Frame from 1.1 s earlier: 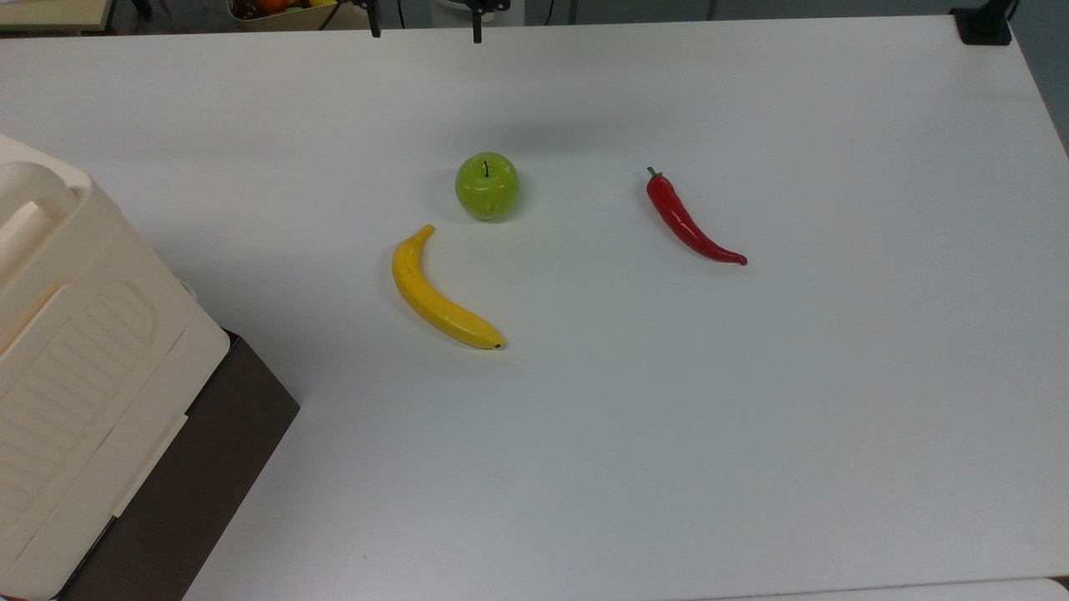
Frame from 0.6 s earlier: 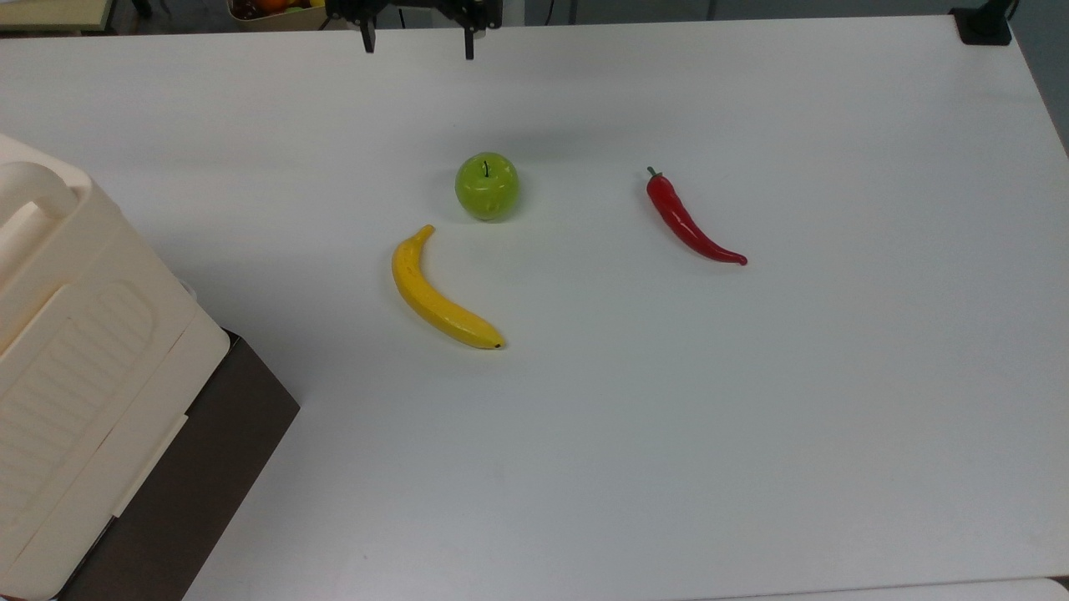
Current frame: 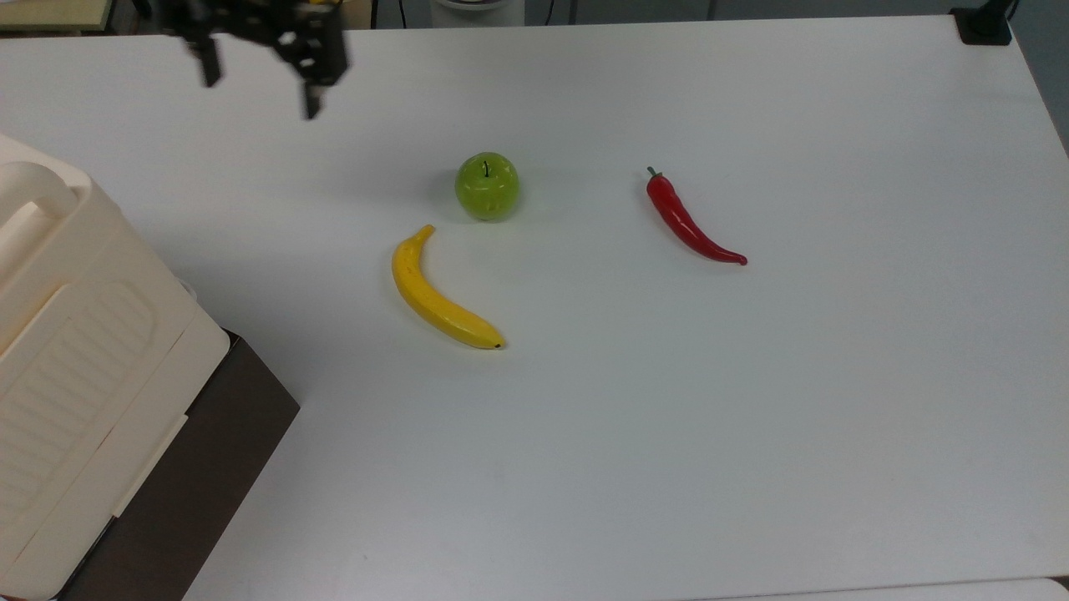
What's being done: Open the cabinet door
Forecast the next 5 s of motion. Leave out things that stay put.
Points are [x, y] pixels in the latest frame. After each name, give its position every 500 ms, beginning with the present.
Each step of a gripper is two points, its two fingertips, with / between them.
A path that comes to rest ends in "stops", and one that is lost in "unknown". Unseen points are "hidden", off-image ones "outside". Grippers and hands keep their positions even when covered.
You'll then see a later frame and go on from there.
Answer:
cream plastic cabinet door: hidden hidden hidden hidden hidden hidden hidden hidden [80, 190] [86, 174] [94, 157]
gripper: [222, 85]/[313, 114] [110, 133]/[193, 179] [89, 189]/[162, 240] [97, 203]/[168, 252] [130, 229]/[187, 265] [124, 237]/[172, 266] [131, 248]/[150, 259] [135, 246]/[147, 254] [156, 217]/[169, 225] [151, 160]/[215, 206] [109, 87]/[188, 144]

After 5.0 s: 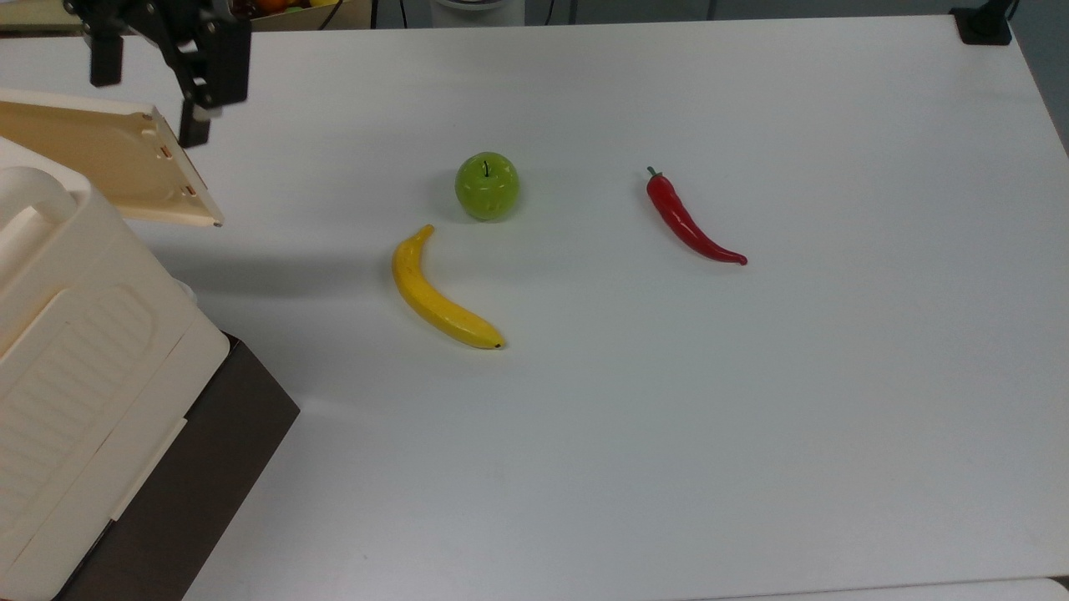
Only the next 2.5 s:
cream plastic cabinet door: [94, 157] [95, 150] [98, 139] [91, 104] [65, 57] [22, 35]
gripper: [109, 88]/[189, 145] [60, 42]/[144, 99] [78, 110]/[162, 165] [117, 112]/[205, 164] [165, 74]/[261, 109] [333, 101]/[426, 117]

